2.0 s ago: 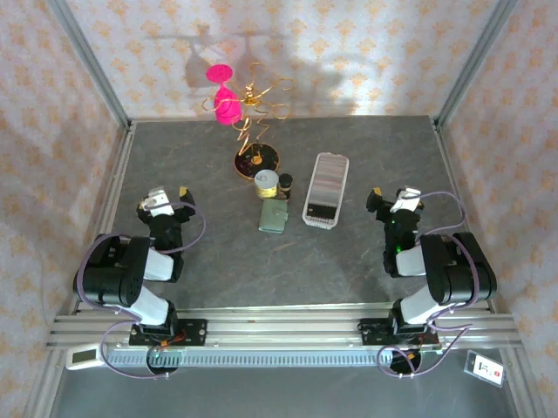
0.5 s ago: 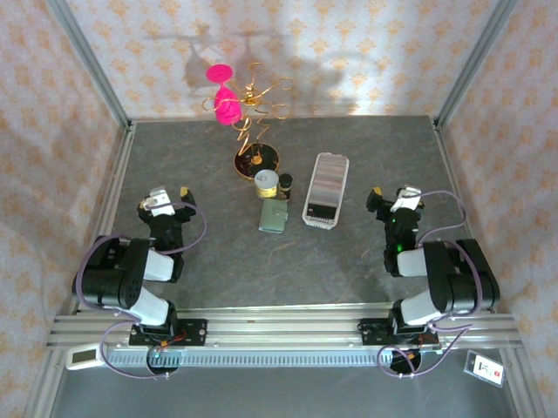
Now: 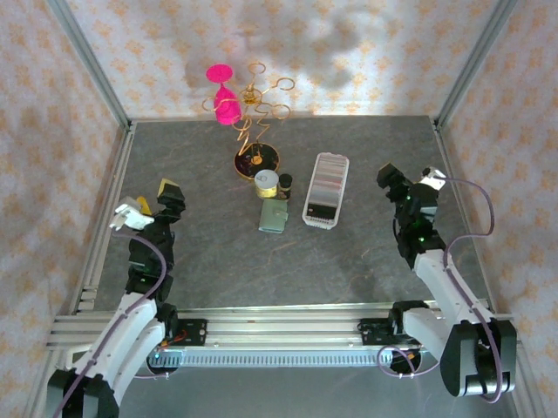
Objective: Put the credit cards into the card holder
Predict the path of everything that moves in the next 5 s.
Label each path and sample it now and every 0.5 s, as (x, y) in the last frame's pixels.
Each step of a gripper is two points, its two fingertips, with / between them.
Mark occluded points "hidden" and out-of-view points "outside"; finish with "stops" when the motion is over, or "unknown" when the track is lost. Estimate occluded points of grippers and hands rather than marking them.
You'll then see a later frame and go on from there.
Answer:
robot's left gripper: (143, 197)/(165, 180) (184, 224)/(205, 207) (201, 240)/(220, 228) (224, 235)/(240, 226) (240, 227)/(251, 222) (255, 225)/(263, 221) (261, 225)/(268, 221) stops
robot's right gripper: (391, 166)/(412, 183) (329, 188)/(344, 194) (288, 213)/(290, 214) (282, 209)/(284, 209) (286, 211)/(287, 211) (288, 212)/(288, 212) (289, 213)/(289, 213) (290, 214)/(291, 214) stops

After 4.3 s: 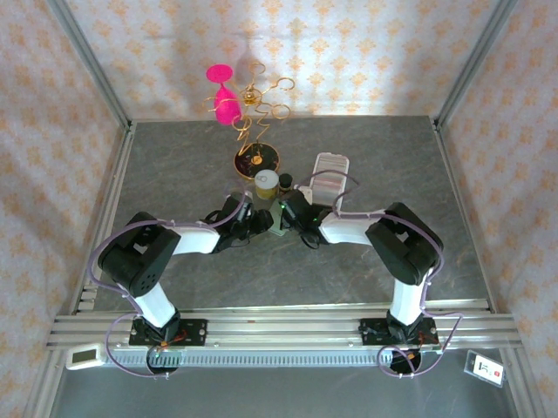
green card holder: (279, 218) (280, 219) (281, 221) (282, 222) (284, 224) (272, 220) (260, 216) (257, 215) (255, 218) (253, 221) (252, 224)
robot's left gripper: (262, 223)/(271, 219) (259, 223)/(269, 219) (258, 223)/(269, 218) (263, 225)/(272, 222) (271, 222)/(274, 221) (263, 222)/(263, 222) (244, 220)/(244, 220) (241, 224)/(241, 224) (240, 224)/(240, 224) (240, 226)/(240, 226) (237, 232)/(237, 232)
robot's right gripper: (291, 216)/(291, 216) (290, 218)/(291, 218) (290, 220)/(291, 220) (290, 220)/(291, 221) (293, 224)/(293, 225) (288, 215)/(295, 217) (267, 221)/(280, 226) (256, 217)/(271, 222) (259, 218)/(268, 221) (261, 224)/(261, 224) (277, 243)/(277, 243)

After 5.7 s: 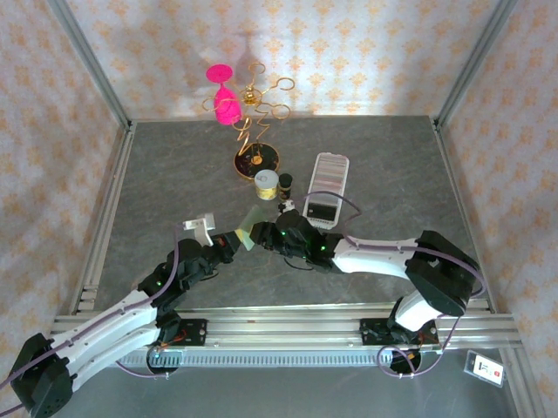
green card holder: (252, 227) (251, 227) (251, 228) (254, 230) (258, 237) (259, 245) (261, 252) (262, 256) (263, 257) (265, 257) (267, 257)
robot's left gripper: (239, 231)/(239, 231) (239, 231)/(239, 231) (241, 234)/(241, 234) (240, 234)/(240, 234) (245, 243)/(245, 243) (226, 252)/(246, 248) (231, 252)/(254, 249) (239, 246)/(261, 244) (240, 246)/(259, 244) (241, 242)/(263, 240) (246, 247)/(269, 246)
robot's right gripper: (252, 231)/(262, 235) (253, 231)/(261, 234) (256, 231)/(256, 232) (275, 238)/(275, 238) (272, 244)/(272, 244) (275, 250)/(275, 250) (269, 244)/(269, 244) (270, 244)/(270, 244) (274, 246)/(274, 246) (279, 247)/(279, 247) (279, 247)/(279, 247)

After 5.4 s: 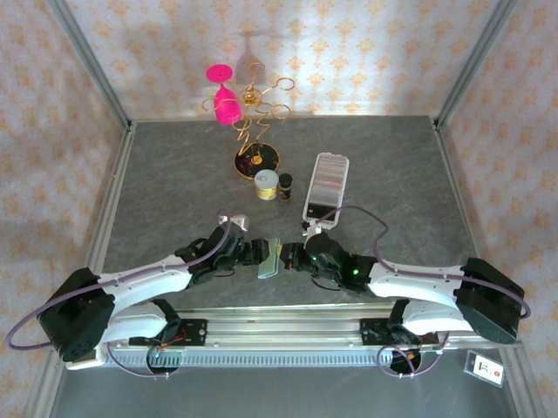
green card holder: (269, 258) (268, 258) (268, 259) (272, 259) (281, 260) (286, 260) (288, 260) (289, 260) (289, 260) (288, 259) (285, 262)
robot's left gripper: (247, 247)/(266, 246) (246, 248)/(269, 247) (247, 247)/(266, 246) (242, 250)/(260, 246) (247, 255)/(256, 253) (253, 259)/(260, 257) (262, 261)/(268, 259) (264, 258)/(268, 256) (268, 257)/(270, 257) stops
robot's right gripper: (280, 249)/(280, 249) (279, 247)/(279, 247) (282, 246)/(282, 246) (315, 255)/(315, 255) (330, 257)/(330, 257) (330, 257)/(330, 257) (331, 260)/(331, 260) (332, 261)/(332, 261) (331, 261)/(331, 261) (324, 264)/(324, 264) (319, 264)/(319, 264)

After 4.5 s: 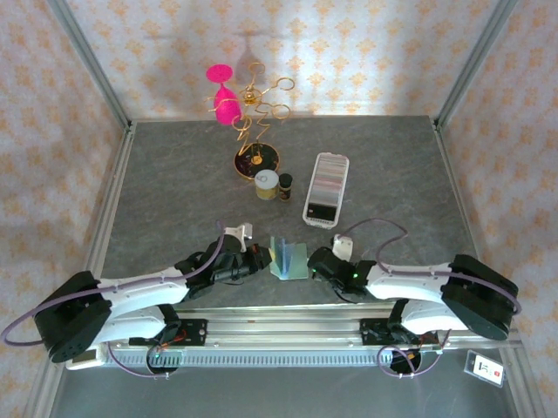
green card holder: (288, 259) (285, 262) (283, 264) (280, 267) stops
robot's left gripper: (273, 254)/(273, 254) (272, 256)/(272, 256) (254, 268)/(259, 266) (252, 269)/(256, 268) (254, 270)/(256, 269) (254, 273)/(254, 273) (255, 274)/(255, 274) (254, 275)/(254, 274) (250, 275)/(254, 274) (248, 274)/(251, 273) (240, 263)/(250, 260)
robot's right gripper: (324, 264)/(324, 264) (319, 264)/(319, 264) (317, 257)/(332, 259) (300, 254)/(310, 254) (289, 265)/(299, 265) (282, 267)/(295, 267) (269, 268)/(281, 269) (262, 266)/(272, 267) (256, 263)/(266, 265) (245, 253)/(256, 255) (274, 212)/(294, 204)

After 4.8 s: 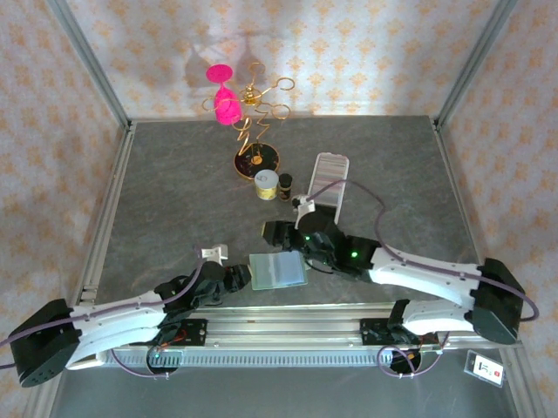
black credit card: (321, 211) (321, 211) (321, 211) (321, 211) (321, 211) (321, 210) (321, 209) (322, 207) (322, 206) (322, 201) (323, 196)
robot's left gripper: (241, 272)/(250, 269) (246, 256)/(252, 255) (258, 261)/(262, 260) (258, 265)/(262, 264) stops
robot's right gripper: (265, 226)/(278, 226) (305, 202)/(323, 183) (325, 207)/(334, 184) (318, 207)/(324, 180) (320, 209)/(324, 183) (321, 207)/(323, 189) (321, 206)/(322, 196) (323, 203)/(323, 197) (323, 201)/(323, 200) (324, 198)/(324, 198) (324, 195)/(324, 195)

